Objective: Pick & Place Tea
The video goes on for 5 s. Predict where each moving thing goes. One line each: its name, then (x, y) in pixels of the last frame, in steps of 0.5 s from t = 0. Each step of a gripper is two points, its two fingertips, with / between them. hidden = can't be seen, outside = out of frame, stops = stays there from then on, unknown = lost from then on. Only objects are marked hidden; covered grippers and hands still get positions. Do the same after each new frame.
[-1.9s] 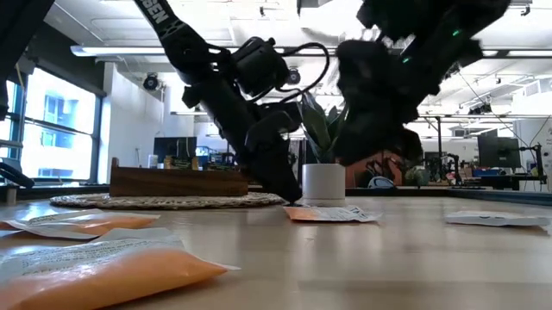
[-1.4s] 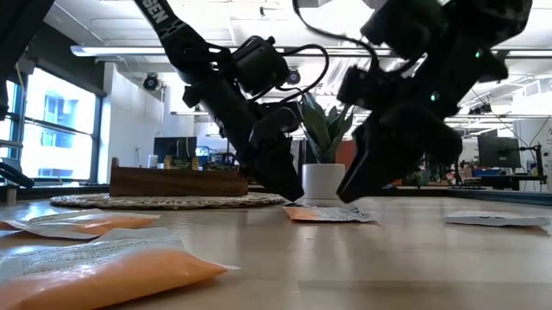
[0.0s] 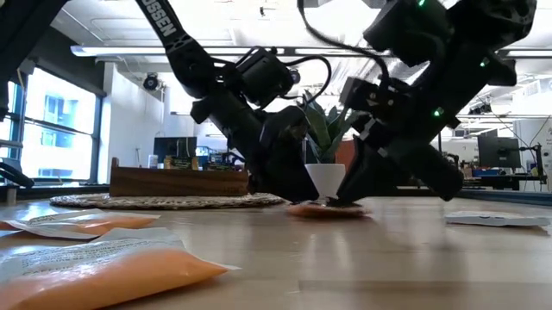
dark foil tea packet: (328, 204) (330, 205) (331, 206) (330, 205) (327, 204) (326, 199) (320, 161) (286, 137) (235, 138) (234, 152) (229, 160)
orange and white tea packet: (328, 211) (323, 214) (320, 215) stops
white and pale orange tea packet: (497, 219) (497, 219) (497, 219) (497, 219) (486, 219) stops
robot's left gripper: (304, 218)/(310, 211) (306, 216)/(312, 207) (306, 217)/(312, 207) (307, 215)/(314, 205) (308, 213)/(315, 200) (308, 214)/(315, 203) (305, 193)/(311, 182) (247, 120)/(252, 114) (198, 90)/(204, 88) (192, 94)/(197, 92) (192, 94)/(197, 92)
robot's right gripper: (340, 202)/(338, 198) (345, 207)/(341, 201) (346, 179)/(337, 172) (364, 220)/(352, 207) (340, 209)/(331, 197) (342, 207)/(338, 202) (346, 183)/(345, 182) (283, 113)/(283, 113) (237, 131)/(239, 132) (234, 144)/(236, 145) (235, 145)/(241, 149)

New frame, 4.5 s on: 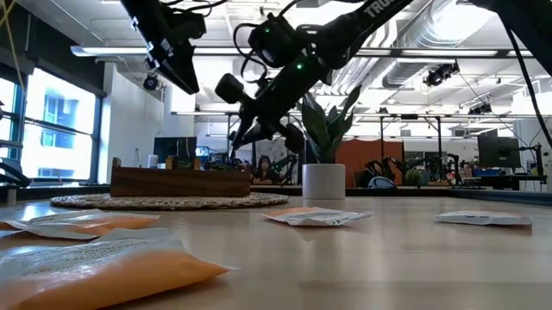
dark foil tea packet: (234, 152) (229, 160) (223, 164) (223, 164) (223, 164) (223, 164) (223, 164) (224, 166) (227, 167) (228, 165) (228, 159)
robot's left gripper: (192, 94)/(197, 92) (192, 94)/(197, 92) (192, 94)/(197, 92) (181, 99)/(185, 98) (196, 117)/(201, 113) (193, 138)/(199, 134) (200, 160)/(208, 157) (201, 169)/(209, 166) (206, 172)/(213, 168) (212, 167)/(219, 163) (217, 163)/(218, 163)
robot's right gripper: (234, 144)/(236, 145) (235, 145)/(241, 149) (227, 136)/(237, 145) (207, 111)/(215, 122) (262, 92)/(271, 96) (281, 82)/(286, 89) (302, 54)/(306, 62) stops

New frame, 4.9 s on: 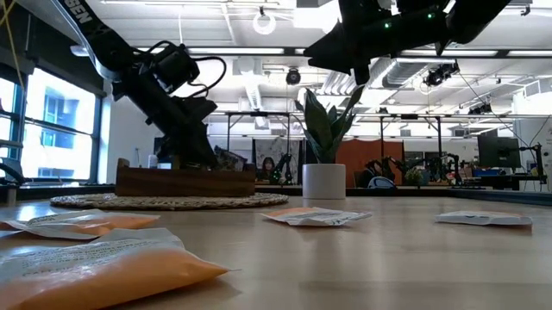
dark foil tea packet: (229, 163) (223, 143) (223, 152) (223, 158) (224, 162) (227, 168) stops
robot's left gripper: (216, 165)/(217, 164) (211, 142)/(211, 142) (205, 135)/(205, 135) (210, 153)/(210, 153) (211, 153)/(211, 153) (208, 150)/(209, 152) (217, 96)/(219, 94) (189, 95)/(191, 91) (178, 97)/(179, 94) stops
robot's right gripper: (302, 55)/(306, 63) (302, 55)/(306, 63) (302, 55)/(306, 63) (302, 55)/(306, 63) (302, 55)/(306, 63) (302, 55)/(306, 63) (282, 78)/(283, 80) (227, 129)/(227, 129) (231, 162)/(231, 162) (233, 169)/(234, 170) (221, 140)/(221, 140)

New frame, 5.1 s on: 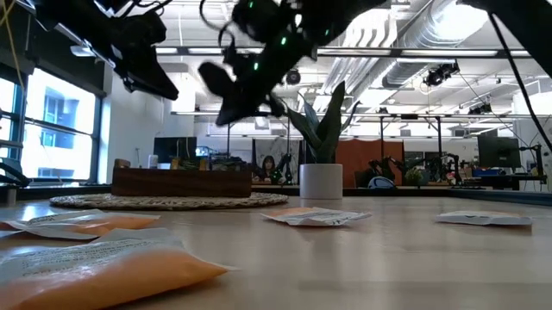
orange and white tea packet: (83, 224) (83, 224) (83, 223) (82, 220) (81, 217) (81, 213) (80, 208) (88, 196) (128, 152) (148, 125) (134, 163)
robot's left gripper: (177, 97)/(178, 93) (130, 108)/(125, 98) (74, 149)/(69, 133) (36, 201)/(31, 186) (33, 223)/(30, 206) (43, 203)/(42, 181) (39, 192)/(38, 184) (39, 177)/(39, 176) (103, 129)/(103, 129) (134, 113)/(134, 113) (126, 150)/(126, 150)
robot's right gripper: (218, 125)/(218, 125) (205, 83)/(205, 83) (187, 121)/(187, 121) (111, 179)/(111, 179) (140, 246)/(140, 246) (142, 248)/(142, 248) (143, 250)/(143, 250) (135, 169)/(136, 170) (225, 21)/(225, 24) (233, 22)/(234, 24) (234, 23)/(234, 26)

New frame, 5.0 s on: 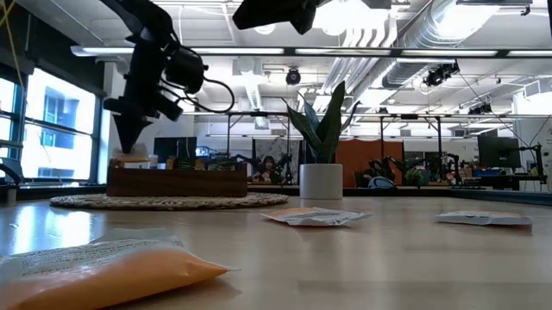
orange and white tea packet: (134, 163) (148, 158) (152, 158) (149, 163) (146, 167) stops
robot's left gripper: (126, 150)/(126, 150) (131, 152)/(131, 152) (146, 133)/(146, 133) (138, 139)/(138, 139) (141, 142)/(138, 144) (140, 115)/(140, 117) (127, 80)/(126, 72) (92, 115)/(87, 108) stops

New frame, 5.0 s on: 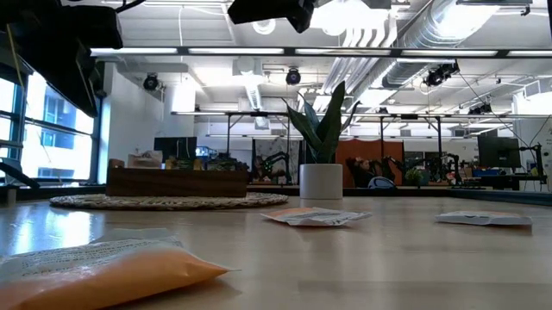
white and pale orange tea packet: (483, 219) (483, 219) (483, 219) (483, 219) (484, 219) (472, 215) (379, 187) (250, 141) (216, 134) (213, 121) (204, 110)
robot's left gripper: (95, 115)/(90, 108) (102, 115)/(97, 110) (102, 115)/(98, 110) (102, 115)/(98, 110) (102, 115)/(97, 110) (102, 115)/(97, 110) (102, 115)/(98, 110) (118, 117)/(116, 112) (140, 129)/(139, 126) (179, 122)/(181, 120) (192, 108)/(196, 104)
robot's right gripper: (229, 17)/(230, 20) (215, 2)/(217, 9) (276, 71)/(278, 85) (480, 181)/(470, 175) (486, 213)/(481, 201) (501, 243)/(498, 233) (374, 176)/(375, 176) (228, 132)/(228, 133) (210, 130)/(211, 131) (200, 105)/(201, 105) (190, 96)/(190, 96)

